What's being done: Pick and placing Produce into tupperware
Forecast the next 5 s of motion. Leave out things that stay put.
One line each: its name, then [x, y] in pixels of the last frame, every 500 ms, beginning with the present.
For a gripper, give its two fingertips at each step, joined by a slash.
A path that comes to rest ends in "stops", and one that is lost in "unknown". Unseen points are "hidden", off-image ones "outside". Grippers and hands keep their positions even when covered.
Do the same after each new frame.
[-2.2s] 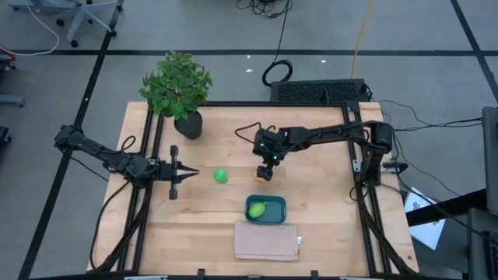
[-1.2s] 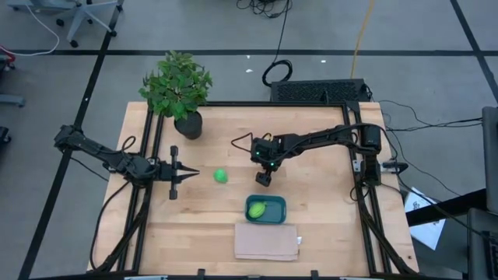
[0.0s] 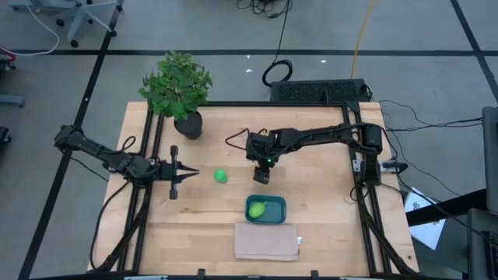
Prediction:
tan potato: hidden hidden [264, 172] [279, 172] [281, 177] [276, 189] [272, 200] hidden hidden hidden hidden
robot's right gripper: [256, 175]/[258, 168] [258, 179]/[260, 171] [262, 179]/[263, 170] [277, 178]/[277, 169] [280, 181]/[279, 173] [272, 195]/[270, 186] [272, 210]/[269, 201] [272, 213]/[268, 204] [269, 214]/[265, 205] [268, 218]/[263, 210] [270, 217]/[264, 209]

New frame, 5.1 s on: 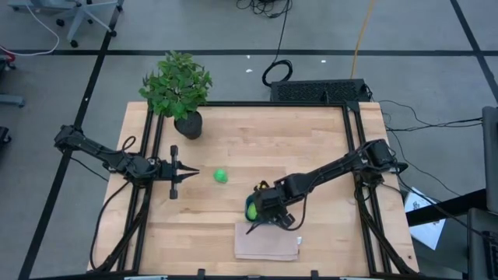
robot's right gripper: [269, 216]/[263, 208] [267, 212]/[262, 204] [266, 212]/[262, 203] [266, 209]/[261, 200] [267, 209]/[262, 201] [266, 207]/[262, 199] [266, 207]/[262, 198] [267, 207]/[262, 196] [264, 202]/[260, 190] [261, 195]/[260, 191] [266, 183]/[266, 183]

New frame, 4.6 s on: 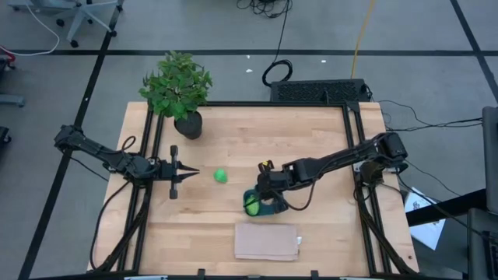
robot's right gripper: [261, 191]/[261, 190] [267, 182]/[267, 182] [272, 184]/[272, 184] [274, 188]/[274, 188] [275, 188]/[275, 188] [274, 188]/[274, 188] [273, 178]/[273, 178] [282, 175]/[282, 175] [301, 172]/[301, 172] [307, 163]/[307, 163] [311, 164]/[311, 164]

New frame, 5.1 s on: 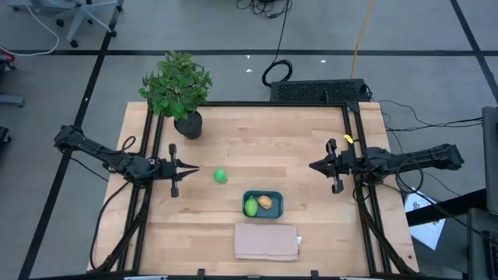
robot's left gripper: [200, 168]/[200, 170] [200, 168]/[200, 170] [199, 167]/[200, 169] [207, 164]/[206, 174] [216, 166]/[213, 183] [225, 171]/[218, 186] [226, 170]/[219, 184] [226, 172]/[217, 184] [236, 169]/[229, 183] [229, 165]/[224, 184] [230, 166]/[226, 183]

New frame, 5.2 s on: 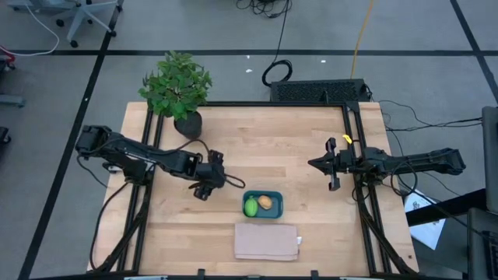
bright green vegetable: hidden hidden hidden hidden hidden hidden hidden [225, 166] [231, 169] [239, 174] [241, 171]
robot's left gripper: [224, 168]/[218, 185] [224, 167]/[213, 184] [225, 169]/[213, 184] [225, 167]/[214, 181] [224, 169]/[216, 179] [225, 170]/[218, 179] [226, 169]/[219, 178] [229, 161]/[224, 172] [233, 163]/[231, 176] [243, 167]/[241, 180] [244, 165]/[243, 178]

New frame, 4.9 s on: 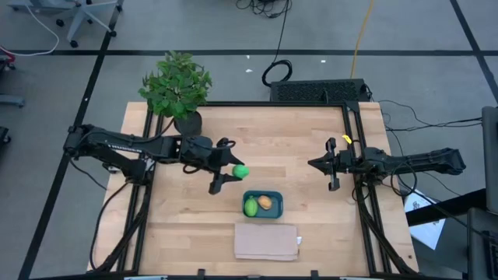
bright green vegetable: [240, 171] [244, 172] [262, 176] [267, 191] [268, 202] [271, 204] hidden hidden [272, 205] stops
robot's left gripper: [244, 165]/[242, 178] [248, 165]/[246, 179] [265, 166]/[262, 180] [271, 186]/[267, 199] [271, 197]/[266, 210] [273, 196]/[268, 208] [271, 197]/[266, 208] [276, 197]/[274, 210] [268, 196]/[272, 209] [267, 201]/[272, 213] [264, 204]/[268, 216]

